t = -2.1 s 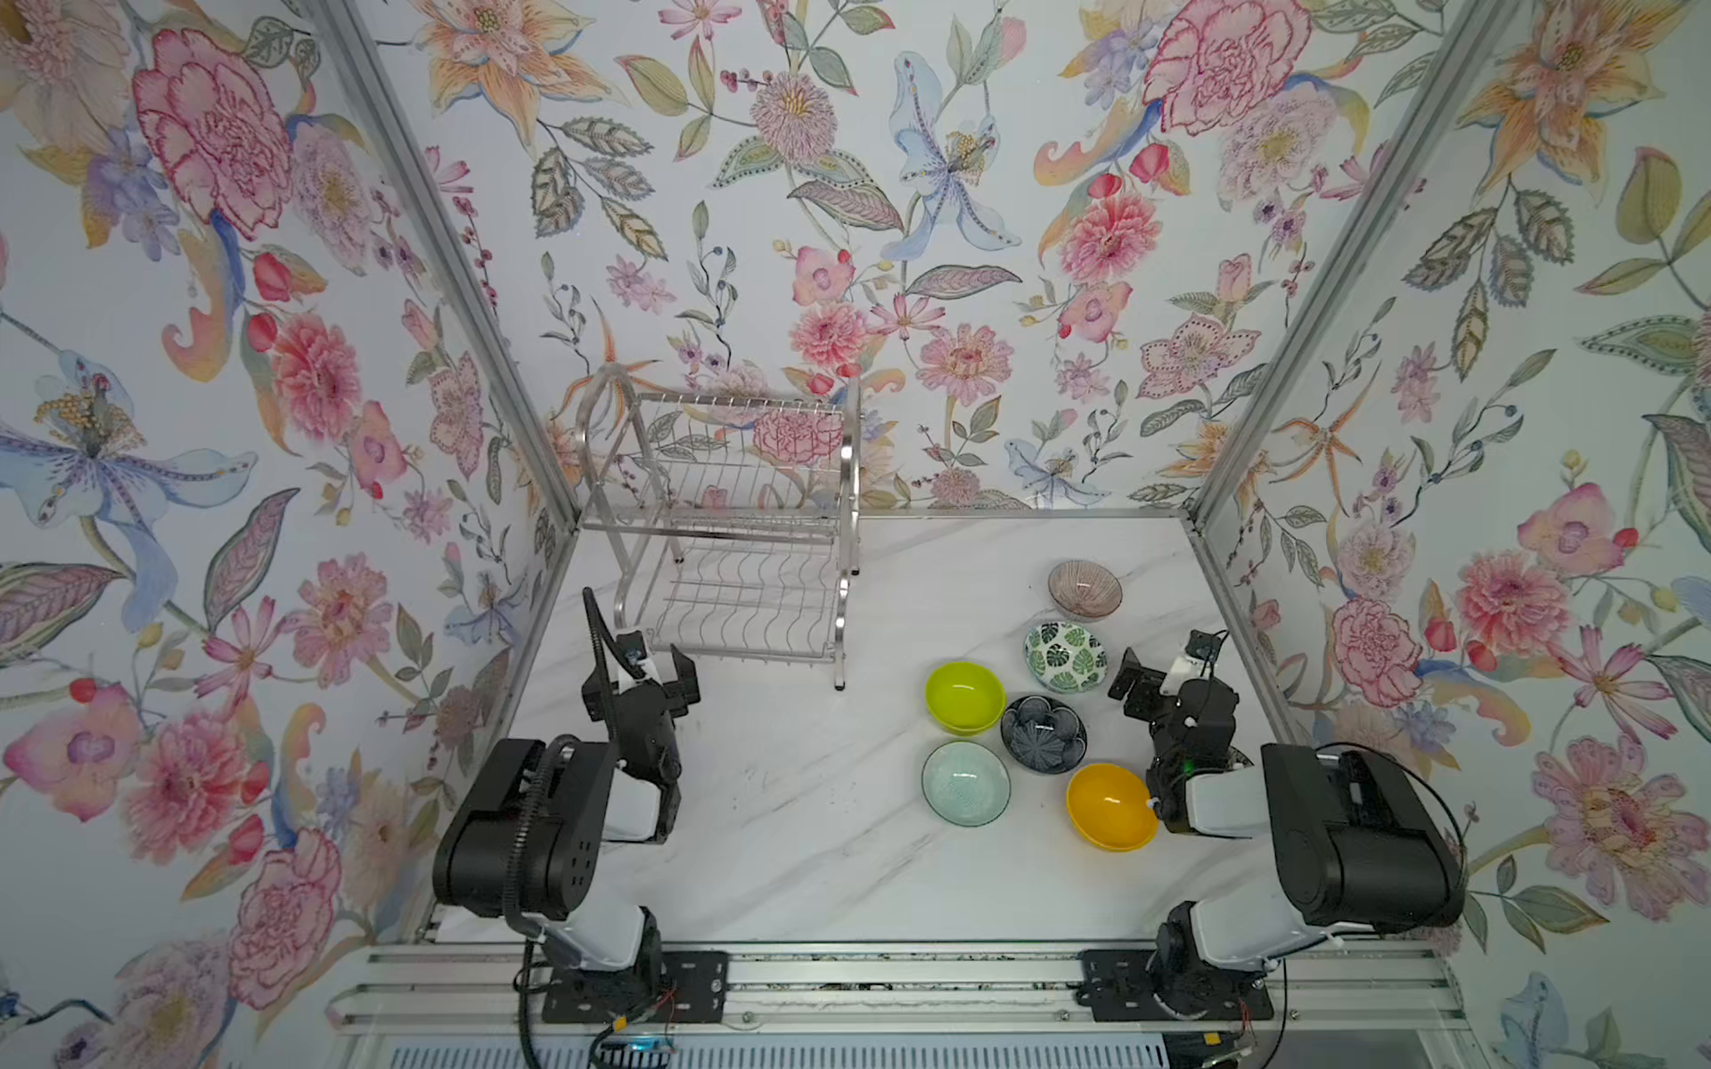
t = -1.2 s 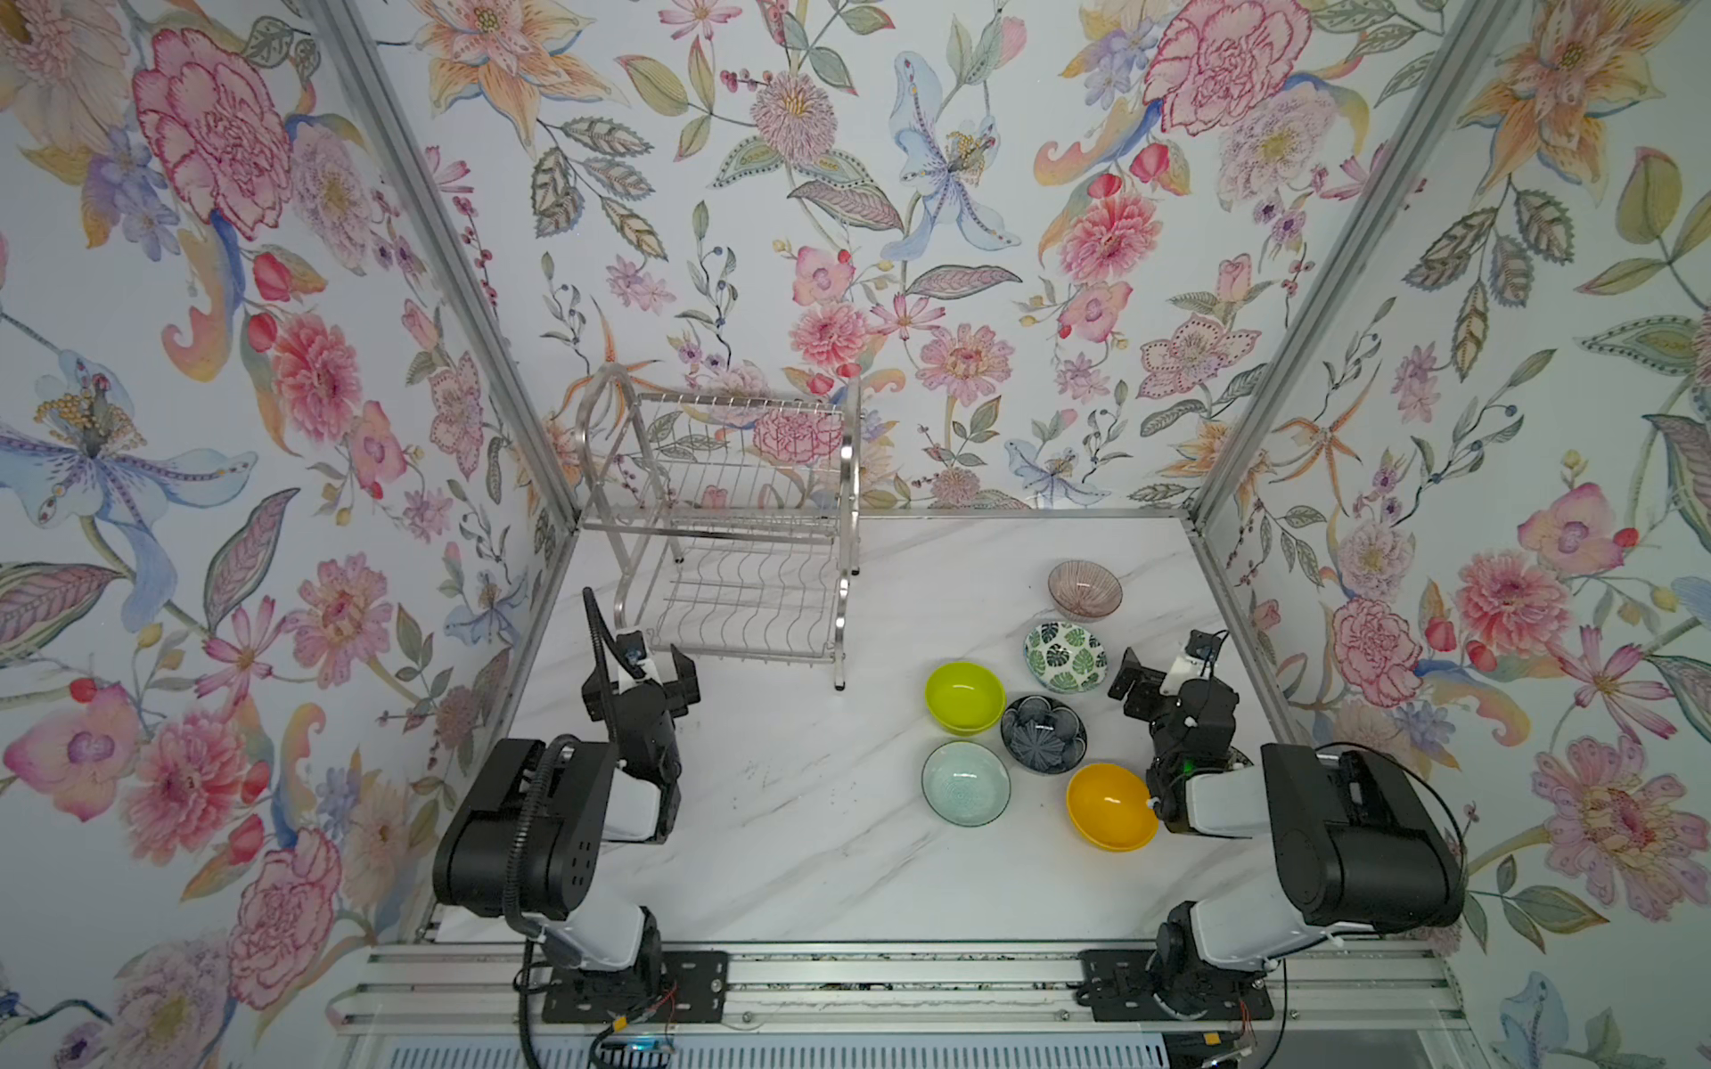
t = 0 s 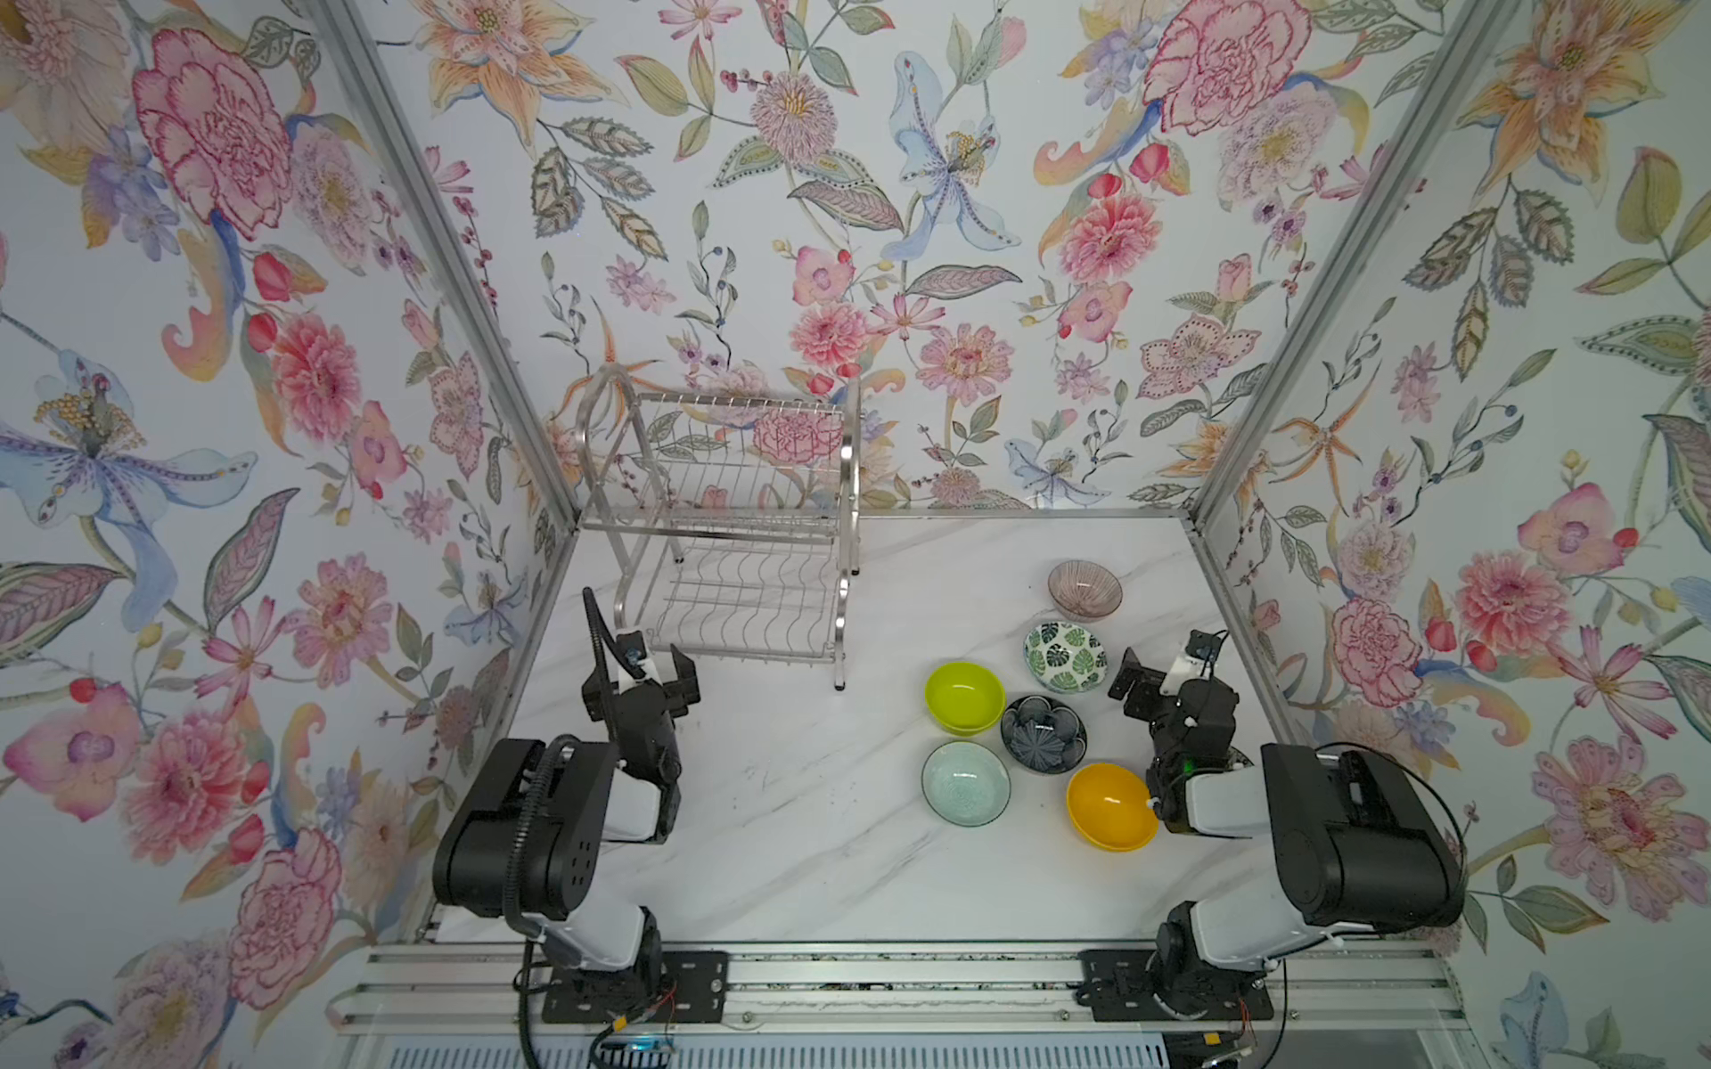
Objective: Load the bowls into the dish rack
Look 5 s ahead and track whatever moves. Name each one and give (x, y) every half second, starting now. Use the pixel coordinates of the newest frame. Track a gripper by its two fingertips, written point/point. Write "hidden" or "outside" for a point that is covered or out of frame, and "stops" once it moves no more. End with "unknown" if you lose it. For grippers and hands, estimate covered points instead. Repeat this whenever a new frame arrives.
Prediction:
chrome wire dish rack: (732, 529) (732, 529) (732, 529) (732, 529) (732, 529) (732, 529) (769, 508) (791, 497) stops
robot's left gripper: (602, 664)/(671, 649) (596, 668)/(666, 650) (590, 661)/(662, 640) (657, 628)/(727, 611) (783, 648)/(848, 656) (831, 627)/(859, 630) (869, 590)/(879, 591) (882, 572)/(918, 573) (808, 598)/(877, 600) (706, 653)/(766, 636) (710, 668)/(764, 654)
robot's right gripper: (1129, 653)/(1195, 670) (1172, 609)/(1242, 640) (1120, 576)/(1181, 606) (1021, 556)/(1082, 571) (998, 561)/(1058, 572) (1005, 557)/(1063, 570) (1019, 554)/(1075, 573) (1030, 558)/(1083, 580) (970, 564)/(1025, 571) (884, 572)/(931, 568) (869, 583)/(905, 580)

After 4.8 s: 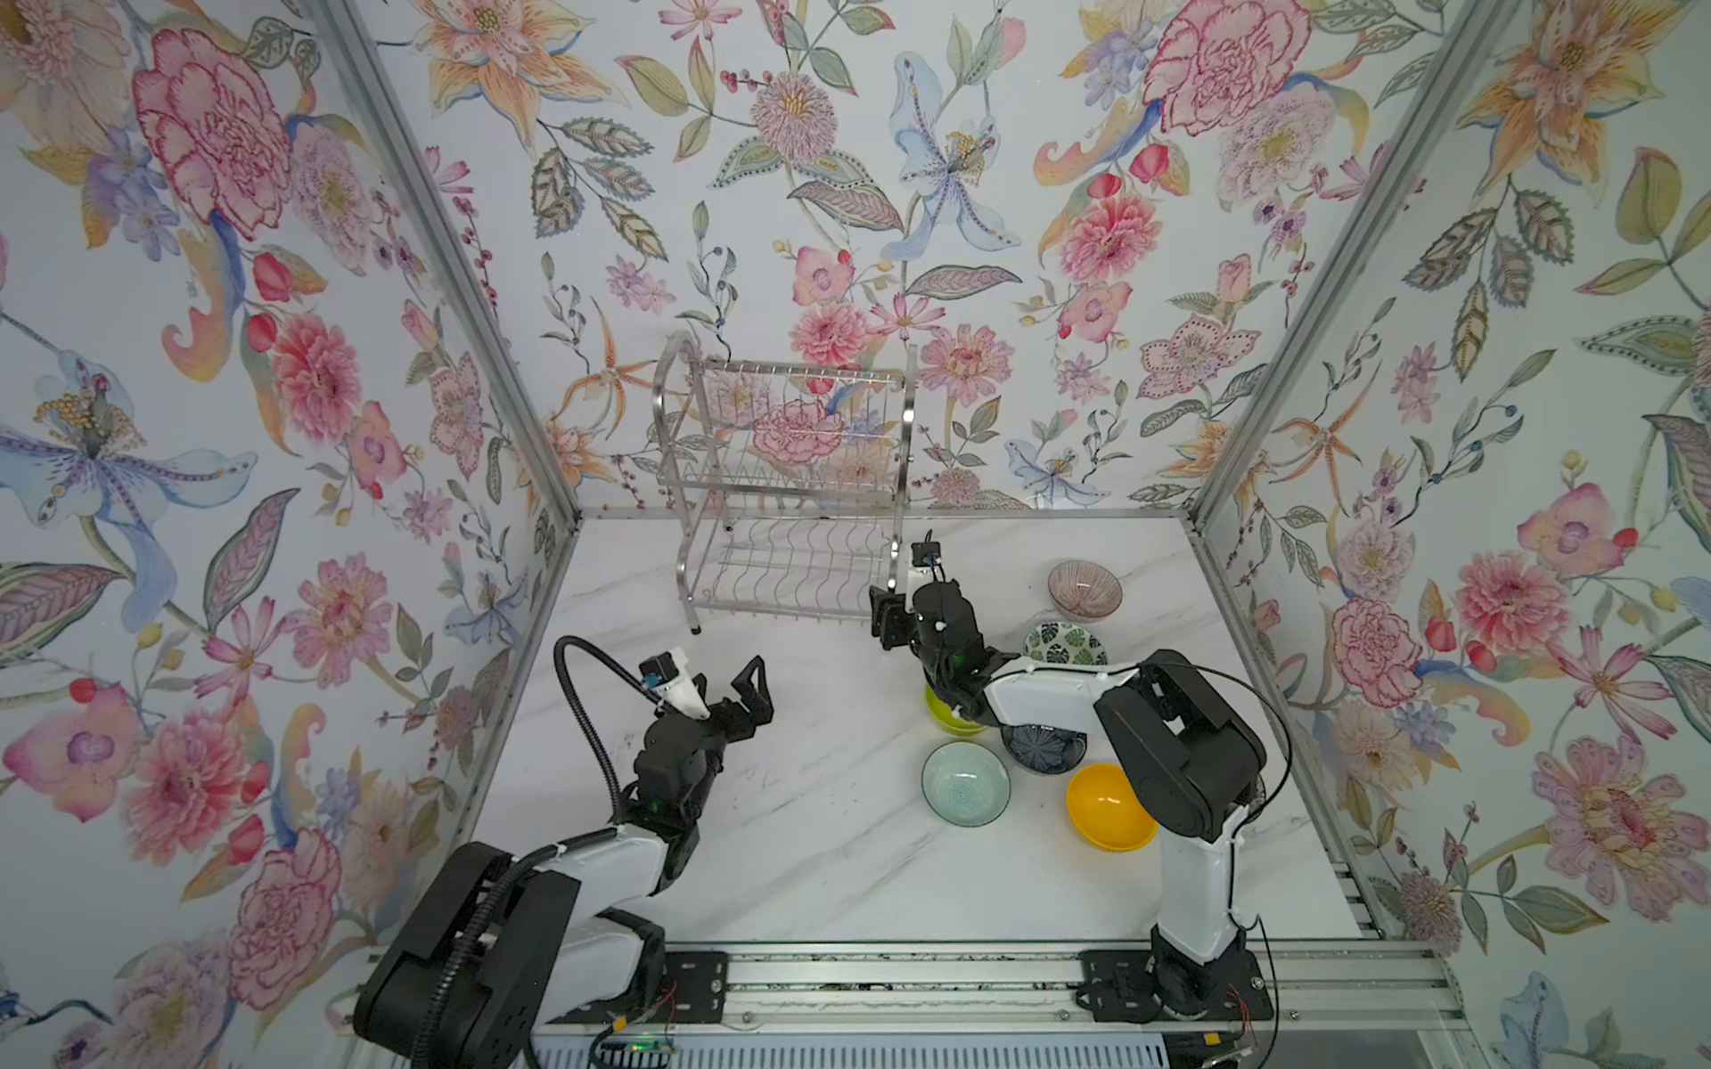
robot's left gripper: (705, 677)/(760, 661) (714, 666)/(767, 653) (719, 665)/(770, 653) (721, 664)/(772, 653) (725, 663)/(776, 653) (746, 660)/(800, 656) (789, 652)/(850, 665) (856, 655)/(917, 690) stops
robot's right gripper: (872, 589)/(912, 585) (876, 580)/(897, 578) (899, 579)/(907, 578) (901, 576)/(909, 574) (901, 574)/(907, 572) (895, 578)/(915, 572) (916, 578)/(975, 569) (977, 614)/(1029, 617) (975, 664)/(1006, 664) (983, 688)/(1006, 687) (988, 691)/(991, 691)

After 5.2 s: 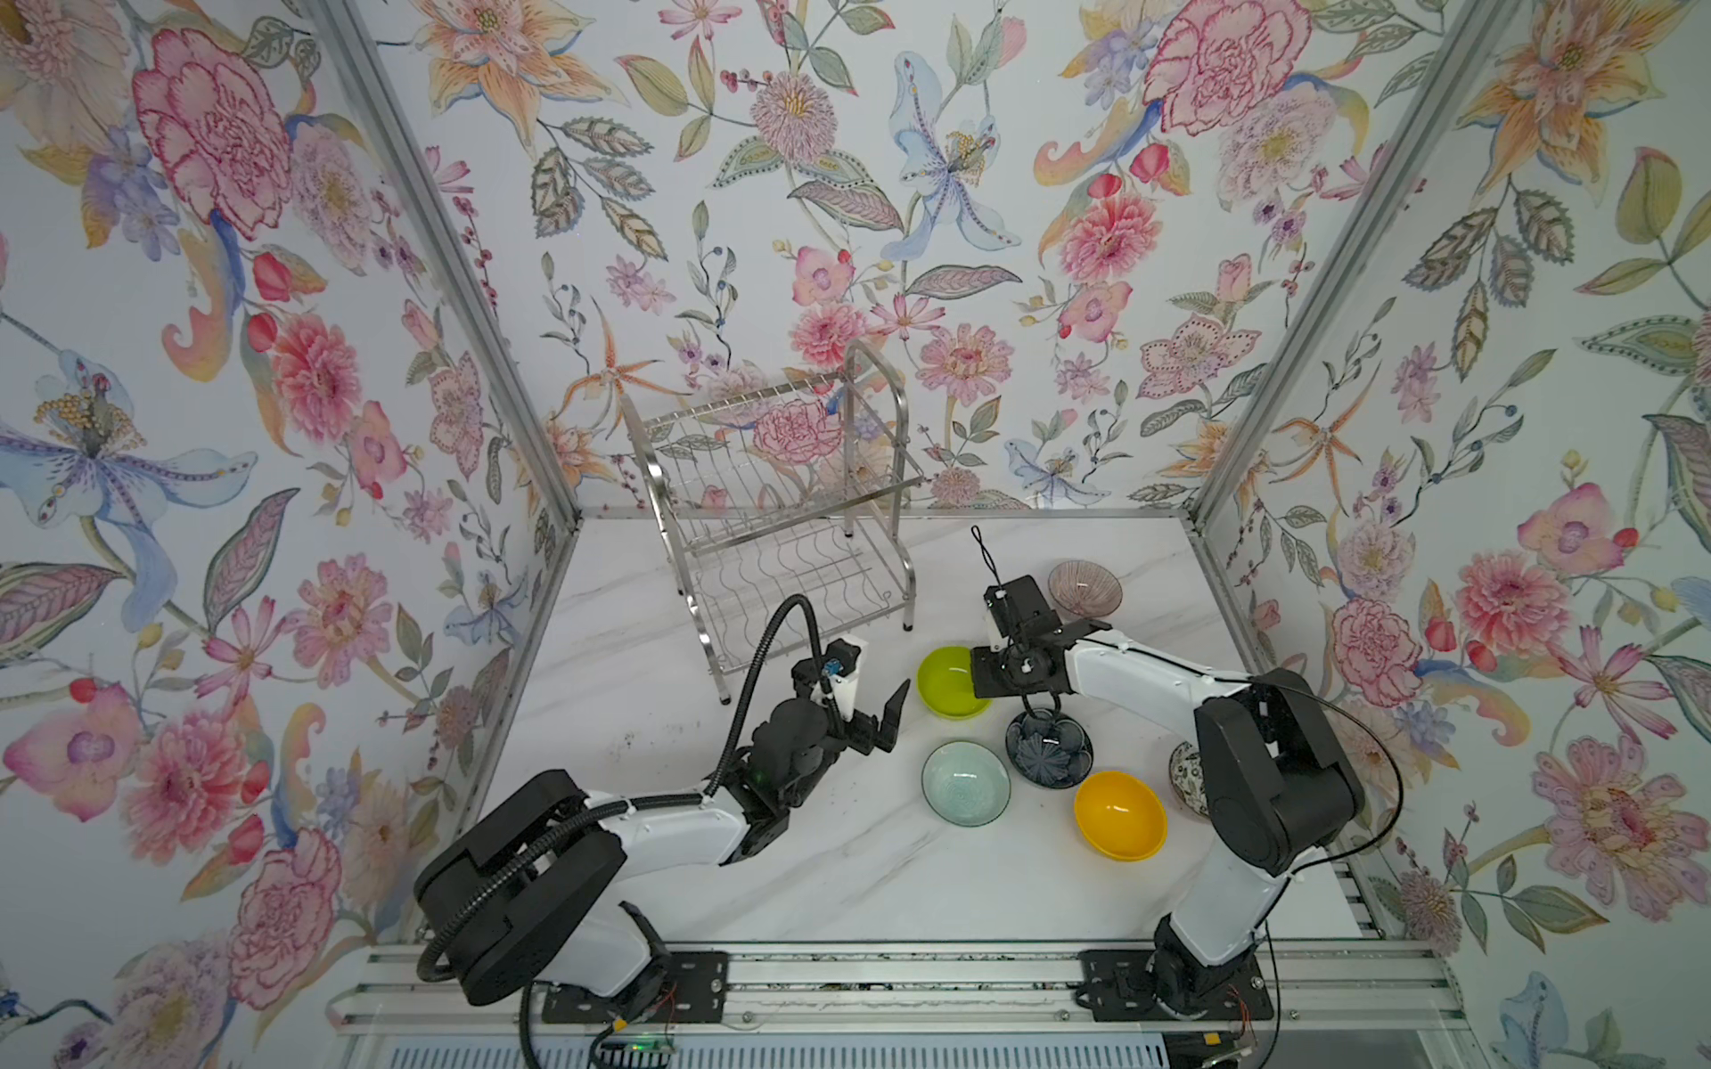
lime green bowl: (954, 681) (914, 631) (901, 633) (894, 632) (891, 627) (877, 616) (870, 612) (869, 611) (869, 608) (871, 598) (870, 576)
robot's left gripper: (844, 653)/(908, 684) (851, 643)/(909, 646) (856, 640)/(877, 635) (851, 629)/(856, 628) (848, 611)/(854, 611) (826, 608)/(832, 608) (827, 610)/(832, 609) (826, 609)/(832, 609) (823, 611)/(839, 611) (769, 626)/(843, 622) (654, 642)/(716, 613)
robot's right gripper: (983, 679)/(986, 679) (944, 619)/(948, 619) (930, 620)/(933, 620) (903, 620)/(927, 616) (927, 568)/(980, 587) (929, 547)/(942, 593) (898, 567)/(895, 608) (874, 565)/(871, 590) (864, 578)/(864, 582) (874, 562)/(874, 565) (850, 567)/(851, 568)

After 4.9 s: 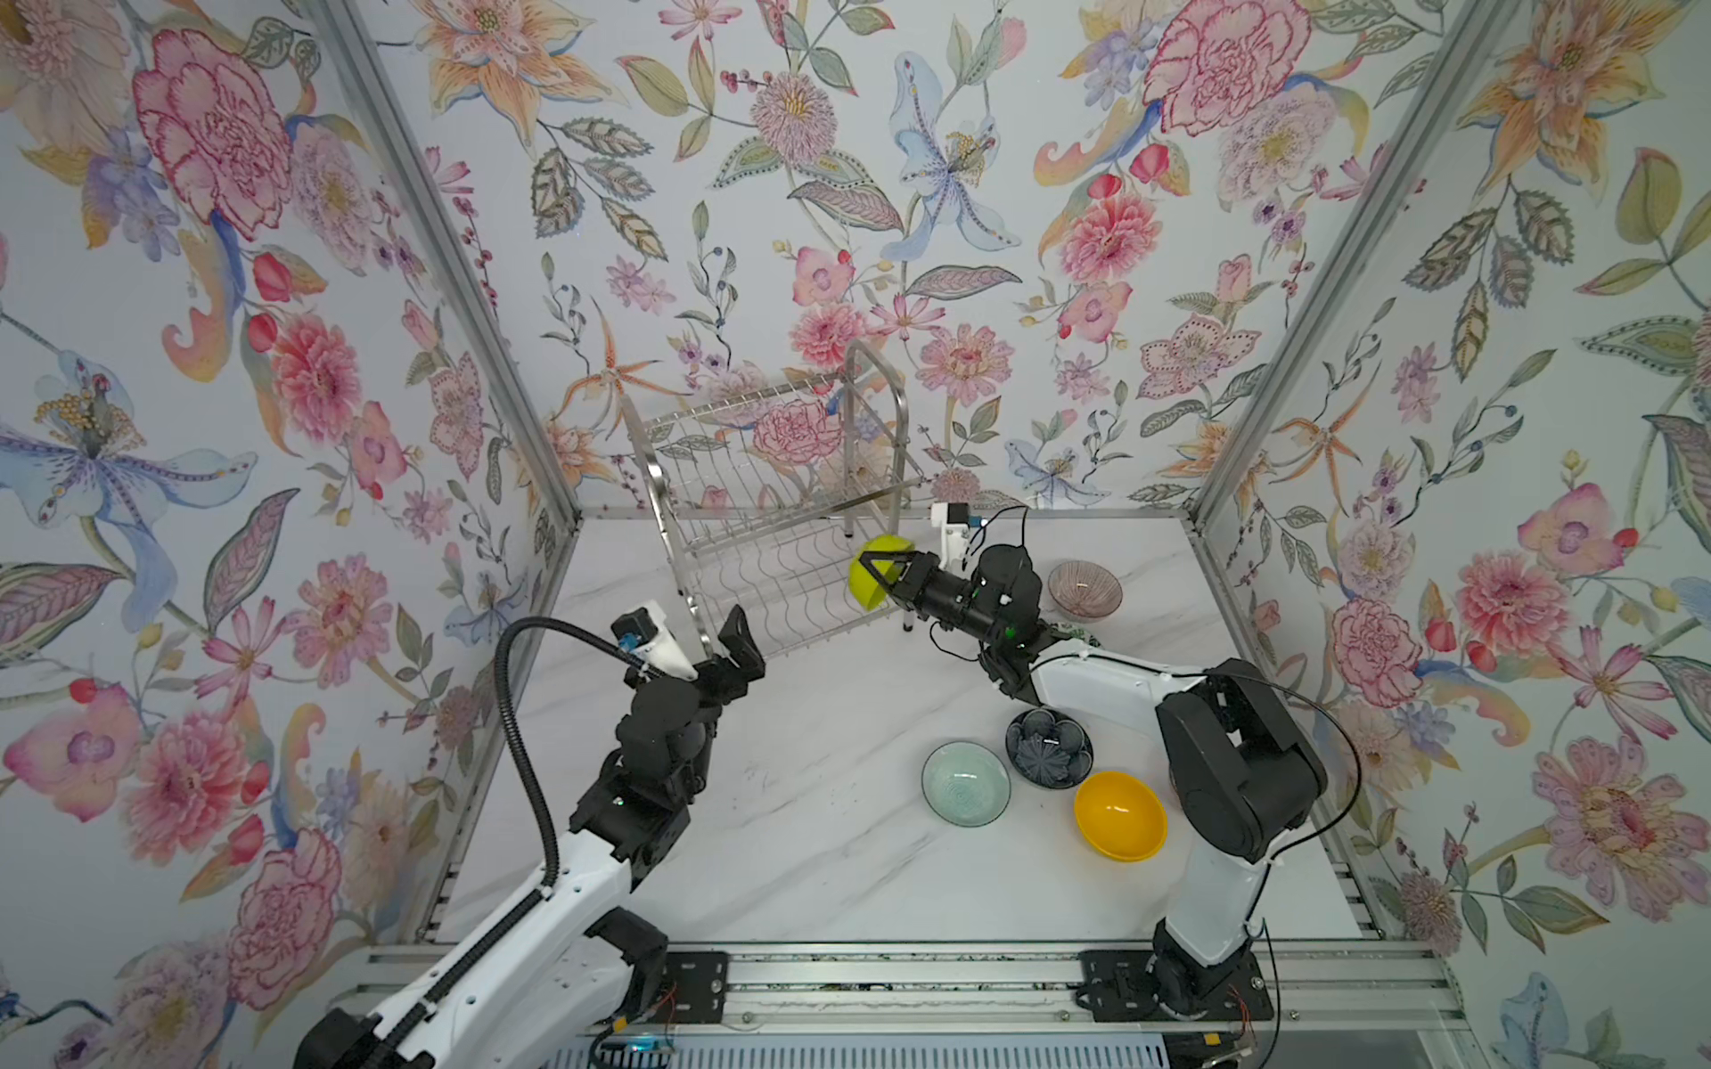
lime green bowl: (880, 572) (831, 592) (797, 585) (771, 573) (745, 571) (728, 576) (730, 577) (747, 573) stops
robot's left gripper: (674, 633)/(741, 610) (657, 686)/(699, 645) (665, 687)/(696, 645) (645, 651)/(674, 606) (654, 651)/(678, 605) (654, 645)/(675, 598) (648, 622)/(656, 571) (633, 570)/(630, 522) (640, 541)/(635, 496) (673, 530)/(671, 485) (708, 543)/(709, 498)
robot's right gripper: (862, 557)/(863, 558) (808, 601)/(809, 601) (779, 593)/(780, 592) (758, 578)/(758, 578) (732, 571)/(732, 571) (712, 581)/(713, 580) (713, 581)/(714, 581) (733, 573)/(734, 573) (737, 578)/(737, 577) (742, 577)/(743, 577) (750, 556)/(750, 556)

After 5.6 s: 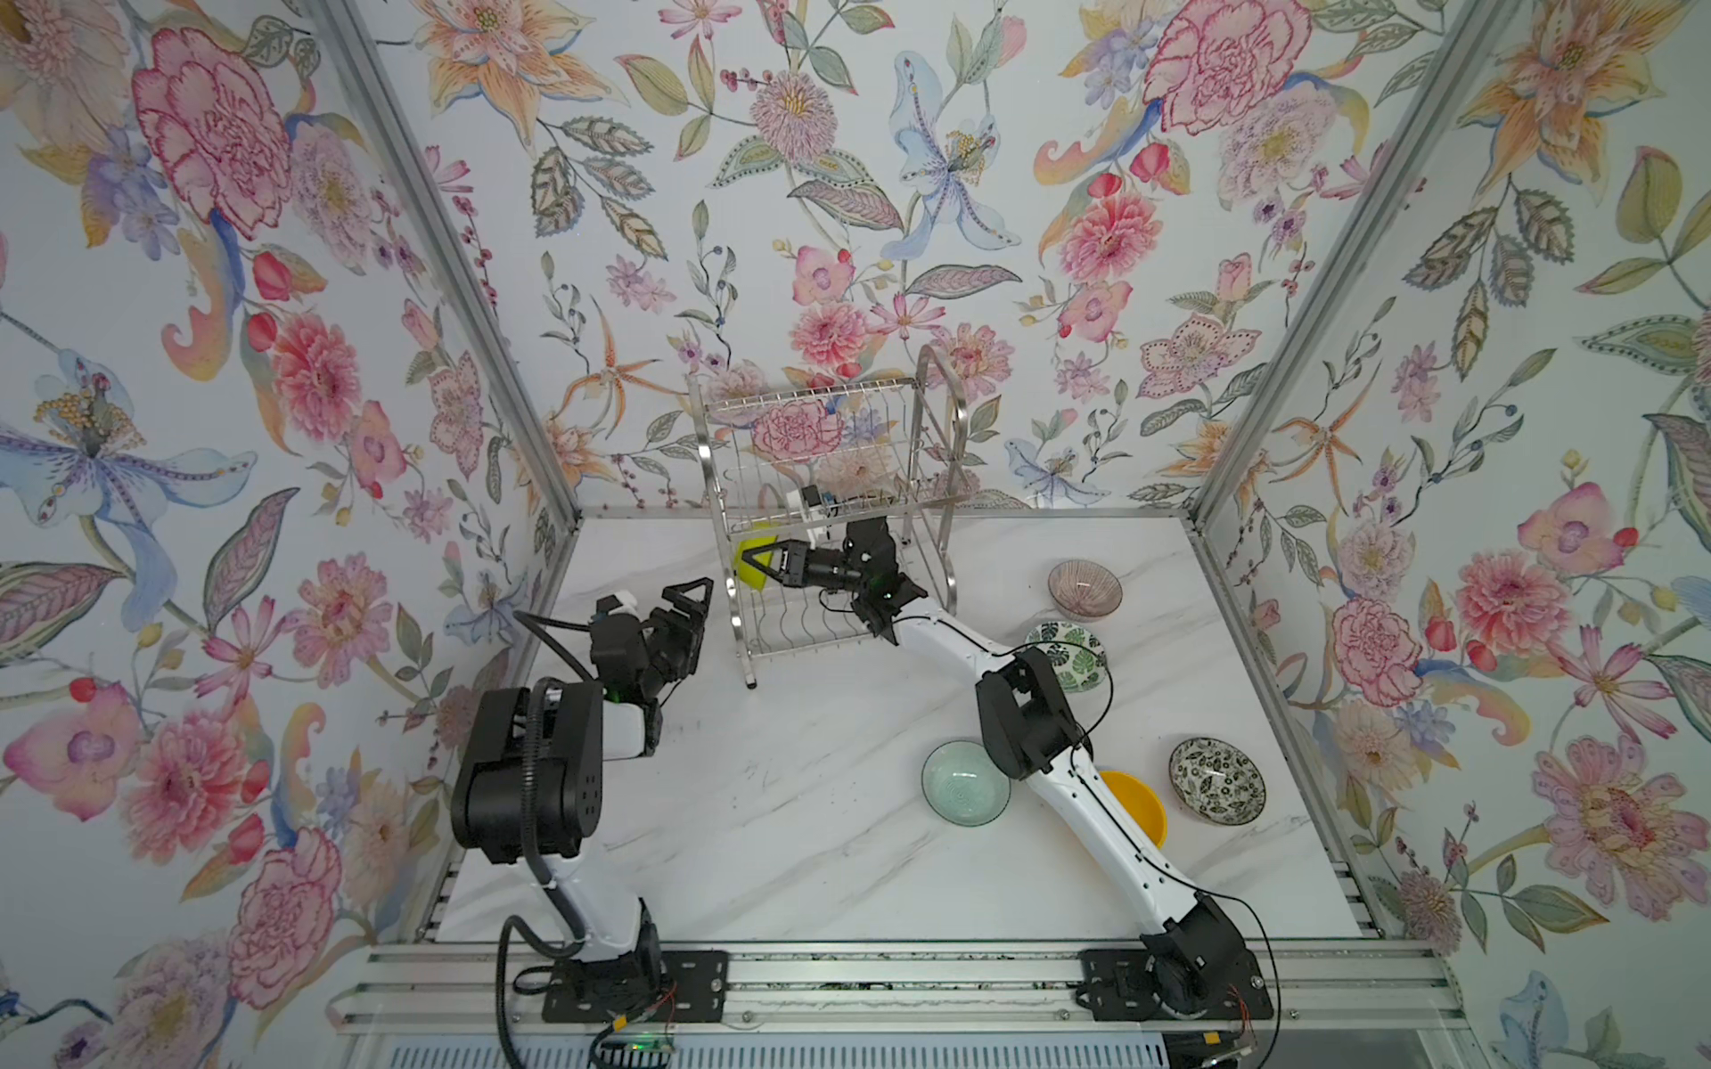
robot's left gripper: (702, 625)/(711, 581) (718, 664)/(739, 630) (723, 704)/(750, 672) (724, 704)/(750, 672) (725, 705)/(751, 673) (725, 705)/(751, 673) (725, 705)/(751, 673) (724, 704)/(751, 673) (722, 704)/(751, 674) (720, 704)/(751, 676) (729, 700)/(768, 682)
robot's right gripper: (742, 555)/(743, 556) (741, 552)/(742, 552) (743, 554)/(746, 554) (743, 561)/(749, 562) (742, 563)/(752, 565) (742, 567)/(757, 569) (750, 564)/(770, 562) (767, 573)/(790, 571) (789, 572)/(816, 567) (805, 582)/(840, 574) (836, 607)/(879, 601)

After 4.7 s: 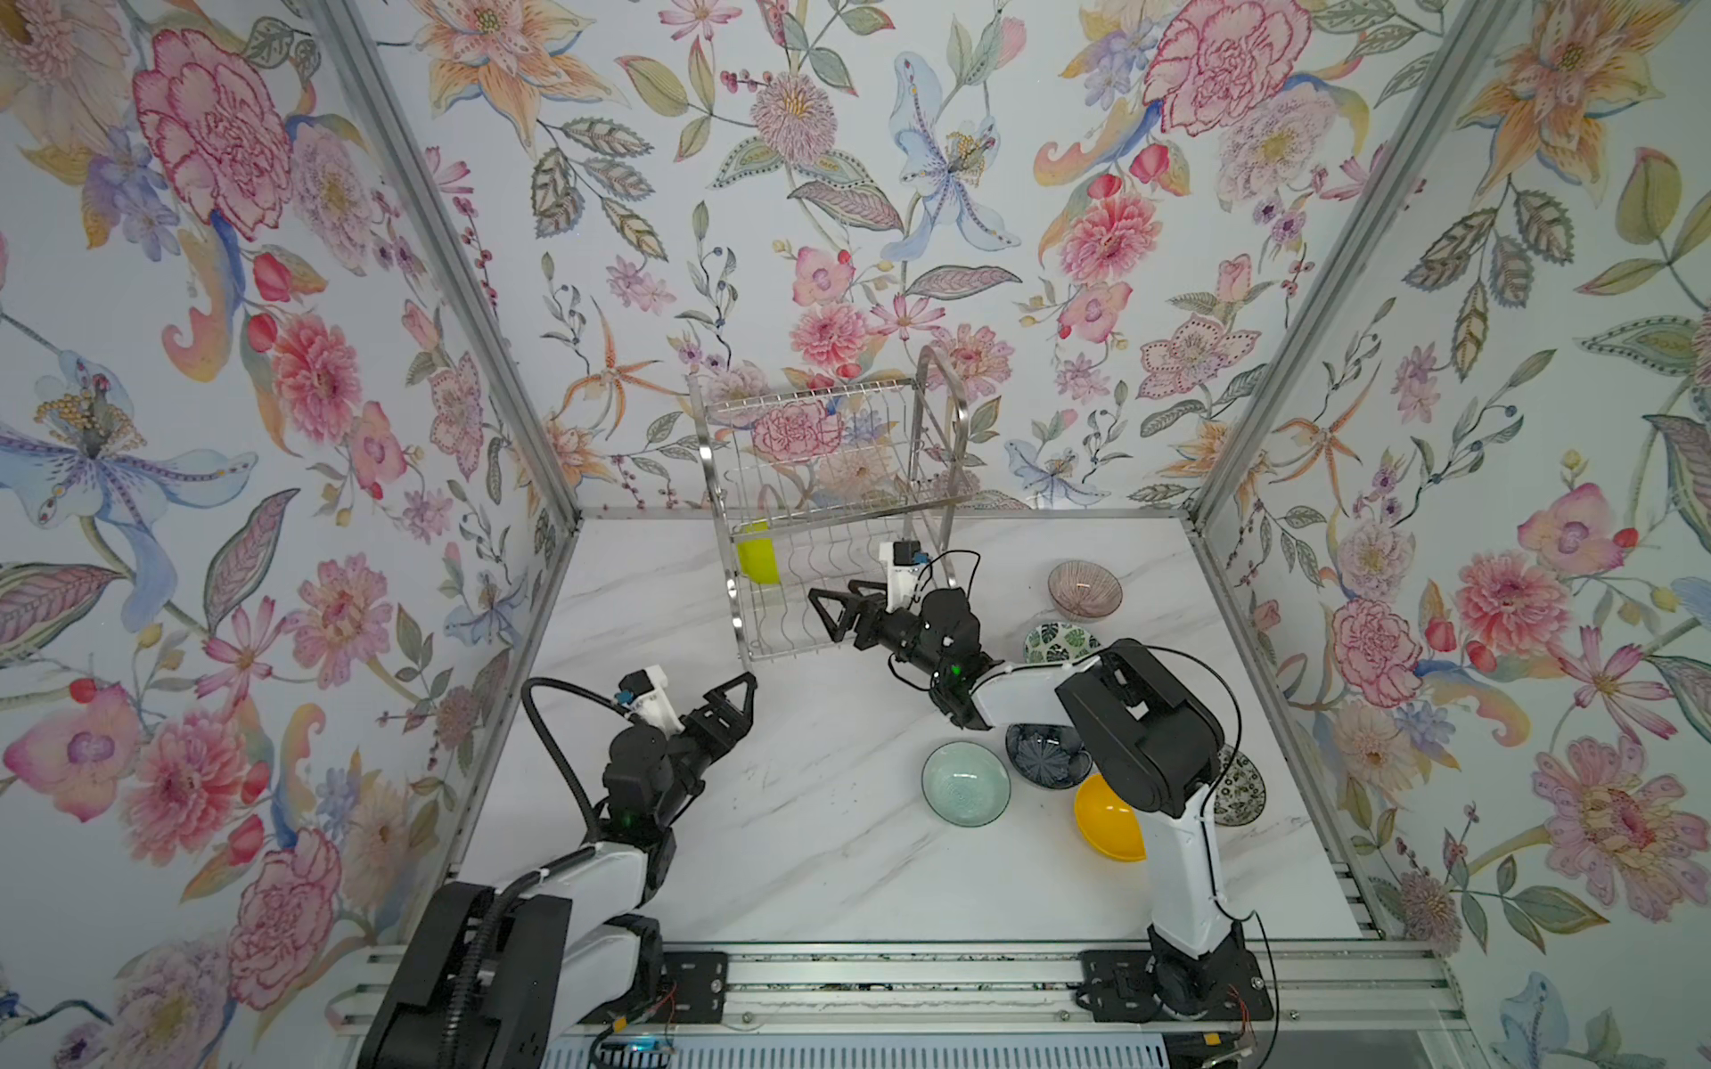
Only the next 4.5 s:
dark blue patterned bowl: (1048, 748) (1048, 748) (1048, 748) (1048, 748) (1046, 744) (1039, 723) (1032, 699) (1023, 657) (999, 624) (978, 591)
robot's left gripper: (720, 704)/(753, 678) (759, 690)/(807, 681) (876, 657)/(934, 670) (911, 665)/(969, 681) (914, 664)/(972, 680) (914, 664)/(972, 680) (916, 646)/(976, 662) (913, 612)/(975, 617) (924, 621)/(973, 621) (931, 597)/(961, 597)
robot's right gripper: (810, 593)/(847, 584) (863, 603)/(914, 602) (1027, 655)/(1090, 678) (1063, 718)/(1104, 738) (1062, 736)/(1084, 746) (1066, 741)/(1072, 743) (1060, 703)/(1064, 704) (1056, 655)/(1060, 656) (1029, 623)/(1032, 624) (1001, 587)/(1004, 587)

